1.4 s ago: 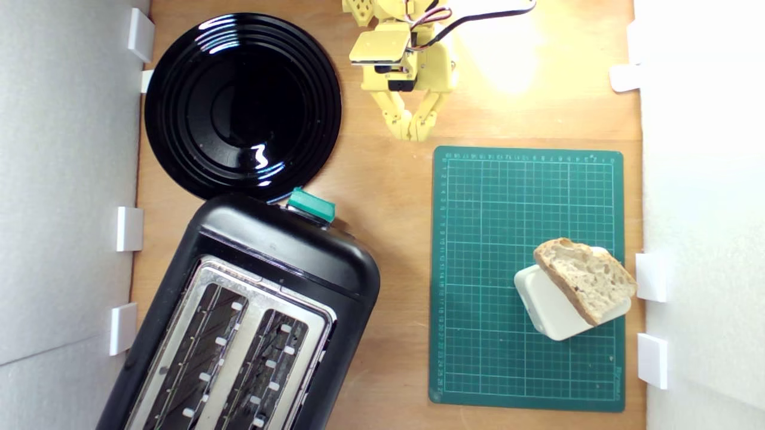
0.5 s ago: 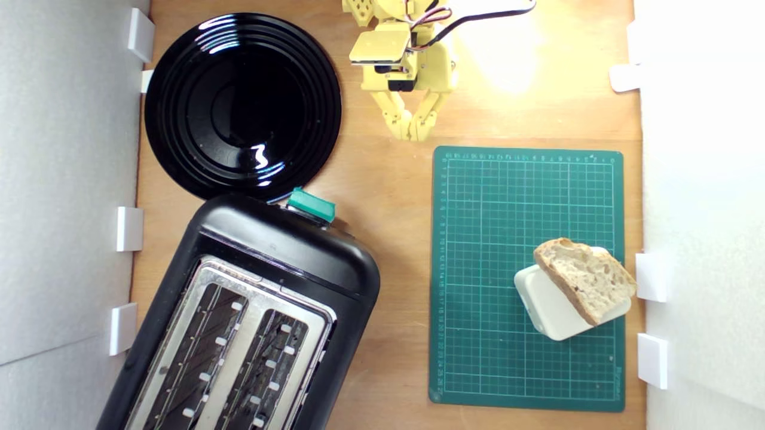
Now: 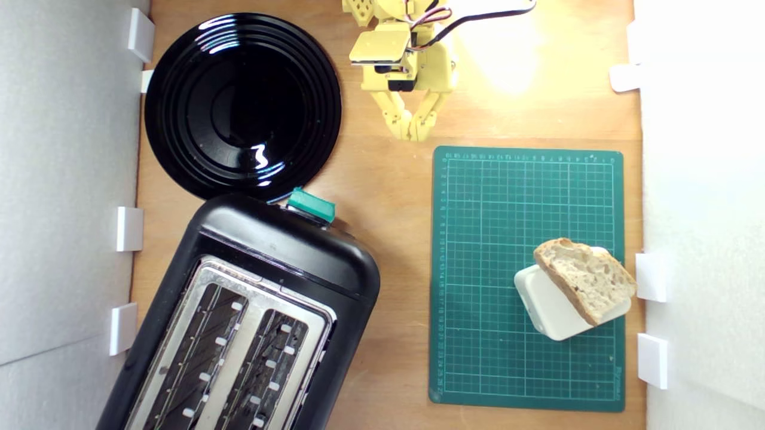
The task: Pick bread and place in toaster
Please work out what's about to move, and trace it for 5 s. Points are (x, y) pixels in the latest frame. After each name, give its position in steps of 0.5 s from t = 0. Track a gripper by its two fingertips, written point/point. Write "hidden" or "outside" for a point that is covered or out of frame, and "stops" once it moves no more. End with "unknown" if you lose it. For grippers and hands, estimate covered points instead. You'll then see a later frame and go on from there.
robot's right gripper: (416, 134)/(415, 134) (416, 134)/(415, 134) (416, 134)/(415, 134) (416, 134)/(415, 134) (416, 134)/(415, 134) (414, 129)/(412, 129) (422, 137)/(420, 136) (441, 171)/(440, 171) (444, 182)/(443, 182) (469, 184)/(468, 184) (489, 177)/(488, 177)

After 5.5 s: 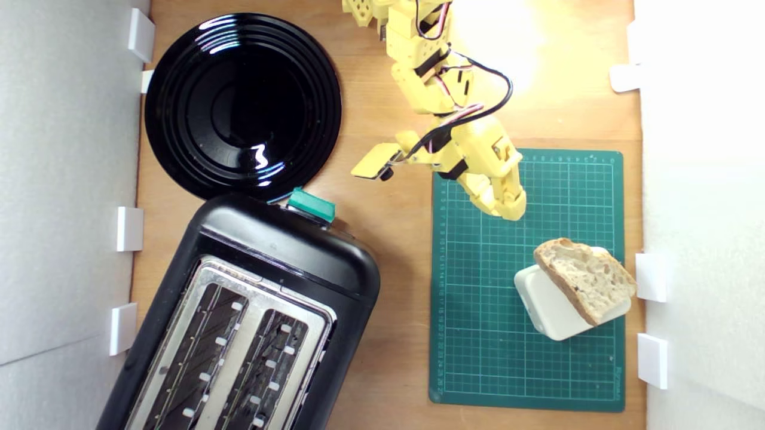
robot's right gripper: (517, 206)/(505, 206) (548, 221)/(515, 220) (559, 217)/(529, 219) (566, 232)/(537, 232) (579, 238)/(548, 240) (582, 242)/(550, 245) (581, 250)/(548, 253) (581, 252)/(550, 255) (580, 251)/(550, 254) (574, 247)/(554, 250) (571, 248)/(558, 249)

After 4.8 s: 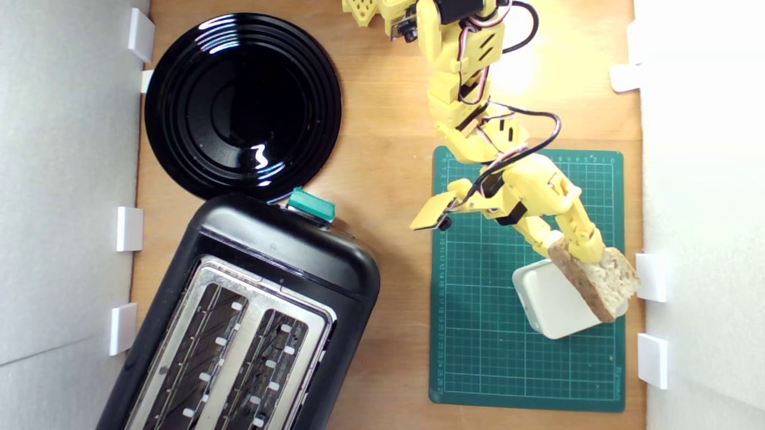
slice of bread: (594, 276) (599, 303) (617, 303) (588, 256) (462, 217) (332, 217) (257, 220) (220, 204) (203, 231) (205, 239) (208, 255)
robot's right gripper: (573, 244)/(558, 247) (566, 277)/(550, 276) (606, 298)/(583, 302) (609, 222)/(568, 242) (461, 212)/(418, 219) (348, 219)/(308, 213) (281, 214)/(245, 198) (255, 179)/(218, 160) (221, 216)/(190, 195) (230, 218)/(204, 197) (223, 240)/(197, 218)

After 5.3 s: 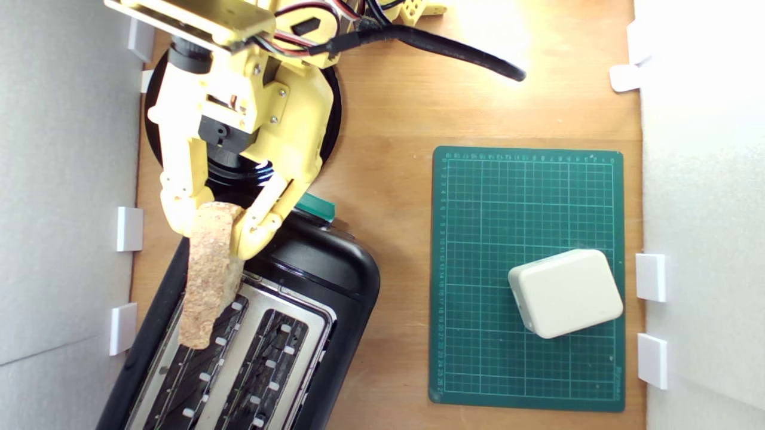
slice of bread: (213, 272) (219, 287) (210, 294) (200, 303) (191, 318) (198, 343) (200, 345) (209, 343) stops
robot's right gripper: (230, 254)/(204, 234) (238, 270)/(211, 250) (235, 279)/(209, 258) (218, 272)/(193, 251) (217, 297)/(193, 277) (234, 323)/(213, 305) (245, 340)/(210, 307) (259, 353)/(205, 306) (223, 264)/(141, 207) (410, 218)/(358, 189) (433, 164)/(412, 153)

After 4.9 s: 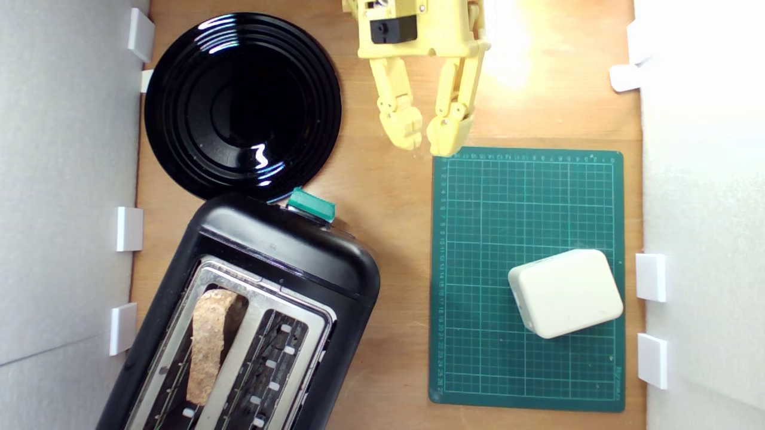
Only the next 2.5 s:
robot's right gripper: (437, 173)/(410, 159) (411, 145)/(404, 141) (397, 140)/(394, 138) stops

